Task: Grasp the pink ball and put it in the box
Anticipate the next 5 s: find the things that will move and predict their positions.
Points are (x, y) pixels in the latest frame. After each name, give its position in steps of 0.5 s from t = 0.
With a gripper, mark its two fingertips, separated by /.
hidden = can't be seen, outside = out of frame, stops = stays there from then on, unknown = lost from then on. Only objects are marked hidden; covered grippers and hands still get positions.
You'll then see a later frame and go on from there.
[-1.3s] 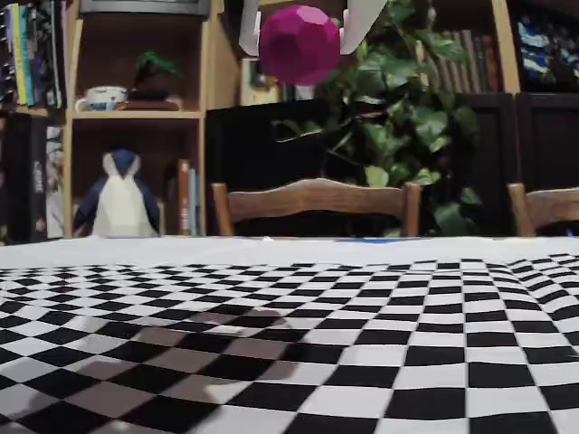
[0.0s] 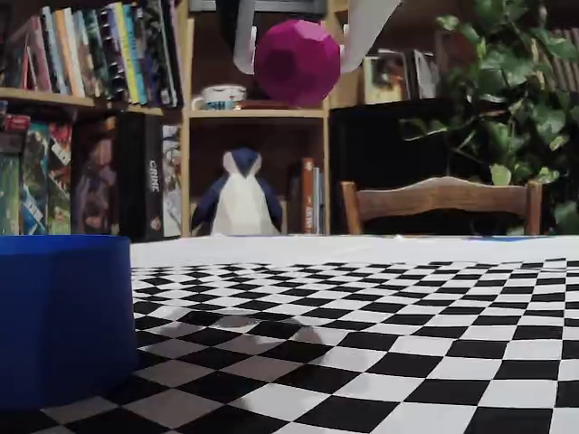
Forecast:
pink faceted ball: (297, 62) (297, 74) (297, 85) (298, 93) (297, 94) (297, 95) (297, 102) (298, 115) (299, 131) stops
robot gripper: (248, 71)/(346, 71) (247, 83)/(347, 81) (246, 94)/(348, 92) (246, 101)/(350, 99) (244, 103)/(351, 101) (243, 104)/(352, 102) (241, 112)/(353, 111) (239, 124)/(354, 124) (239, 140)/(357, 140) (238, 147)/(358, 145) (237, 145)/(358, 144)

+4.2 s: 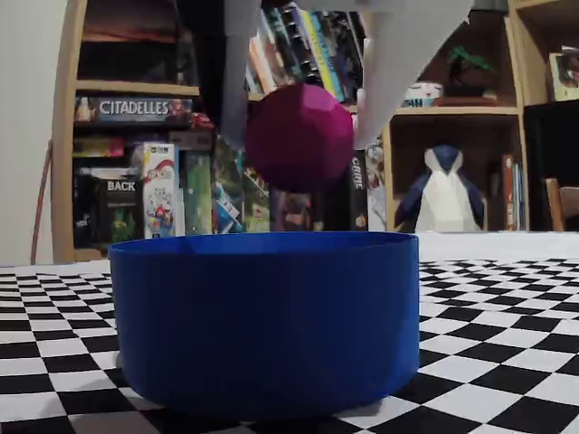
pink faceted ball: (299, 138) (299, 137) (298, 135) (298, 135) (298, 135) (298, 194) hidden hidden hidden hidden hidden
robot gripper: (239, 147)/(358, 146) (238, 146)/(358, 145) (236, 145)/(358, 143) (236, 145)/(358, 143) (236, 145)/(358, 143) (210, 140)/(356, 139) outside outside outside (327, 89)/(337, 96) (327, 161)/(336, 169)

